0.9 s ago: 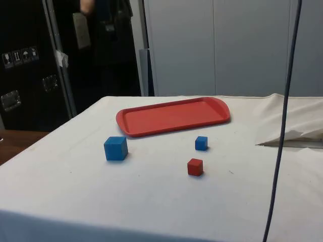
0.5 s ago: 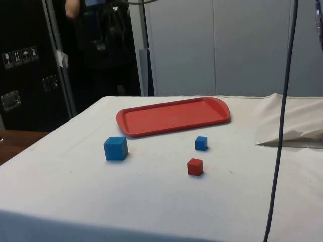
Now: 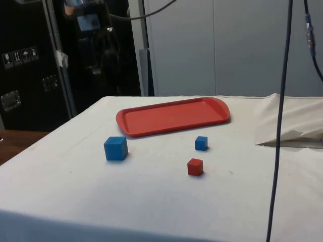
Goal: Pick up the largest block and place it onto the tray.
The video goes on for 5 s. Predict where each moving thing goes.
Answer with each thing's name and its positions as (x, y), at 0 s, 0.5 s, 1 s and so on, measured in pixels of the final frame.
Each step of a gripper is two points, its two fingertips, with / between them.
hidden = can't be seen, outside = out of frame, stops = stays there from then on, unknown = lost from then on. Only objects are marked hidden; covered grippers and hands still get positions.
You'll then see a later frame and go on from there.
large blue cube: (116, 148) (116, 148) (116, 148) (116, 148) (116, 148) (116, 148) (116, 148) (116, 147) (114, 145) (113, 143) (110, 129)
black robot gripper: (99, 84)/(116, 72) (97, 95)/(114, 82) (100, 109)/(116, 95) (103, 123)/(118, 107) (105, 137)/(120, 120) (106, 144)/(120, 127) (107, 151)/(120, 133) (108, 154)/(120, 137) (108, 152)/(119, 137) (108, 151)/(117, 137) (105, 136)/(114, 123)

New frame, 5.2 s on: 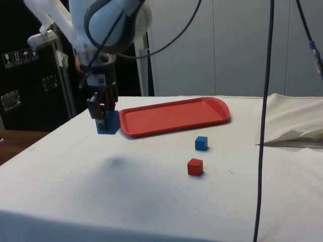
large blue cube: (108, 122) (114, 112) (125, 107) (135, 103) (145, 99) (154, 100) (163, 99) (169, 101) (172, 106) stops
black robot gripper: (103, 129)/(112, 116) (110, 119)/(118, 107) (121, 113)/(128, 102) (132, 108)/(138, 98) (142, 105)/(148, 95) (151, 105)/(156, 96) (160, 104)/(166, 95) (166, 106)/(172, 97) (169, 110)/(174, 101) (168, 110)/(175, 99) (166, 104)/(174, 93)

